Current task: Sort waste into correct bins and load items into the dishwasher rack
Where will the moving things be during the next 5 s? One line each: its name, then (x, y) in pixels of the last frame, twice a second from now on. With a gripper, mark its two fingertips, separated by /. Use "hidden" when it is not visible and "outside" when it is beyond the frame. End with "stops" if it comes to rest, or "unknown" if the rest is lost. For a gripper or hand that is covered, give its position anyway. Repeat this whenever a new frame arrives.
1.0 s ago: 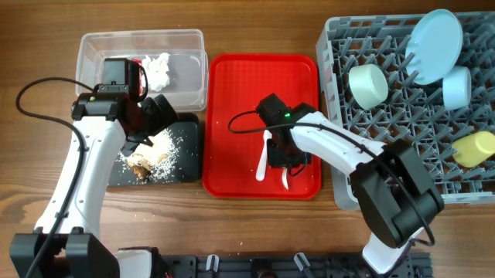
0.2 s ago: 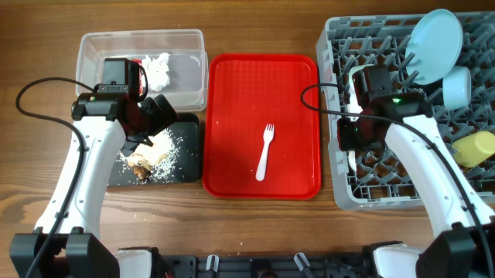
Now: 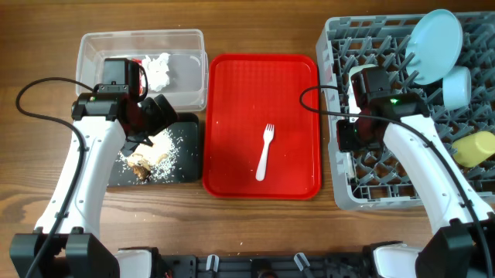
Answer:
white plastic fork: (265, 152) (265, 152) (265, 152) (275, 157) (311, 137) (333, 140) (344, 158) (351, 169) stops
left gripper: (130, 150)/(164, 100) (130, 150)/(164, 100) (130, 150)/(164, 100) (130, 150)/(164, 100) (130, 150)/(164, 100) (141, 147)/(174, 97) (159, 142)/(190, 93) (167, 153)/(194, 108) (147, 159)/(184, 141) (130, 151)/(179, 156) (130, 151)/(179, 156)
right gripper: (346, 143)/(358, 143) (300, 138)/(312, 138) (263, 137)/(275, 137) (272, 137)/(279, 137) (308, 117)/(315, 117) (327, 107)/(336, 96) (333, 104)/(346, 76) (339, 107)/(353, 67) (347, 144)/(355, 106) (353, 172)/(356, 138) (351, 166)/(356, 133)

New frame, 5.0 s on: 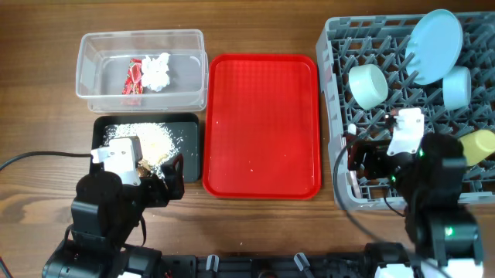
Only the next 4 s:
left gripper: (130, 151)/(179, 156) (130, 151)/(179, 156) (130, 151)/(179, 156) (130, 151)/(179, 155) (131, 149)/(176, 151) (132, 147)/(174, 147) stops
right gripper: (351, 166)/(356, 133) (349, 158)/(368, 136) (346, 151)/(381, 139) (344, 144)/(391, 141) stops

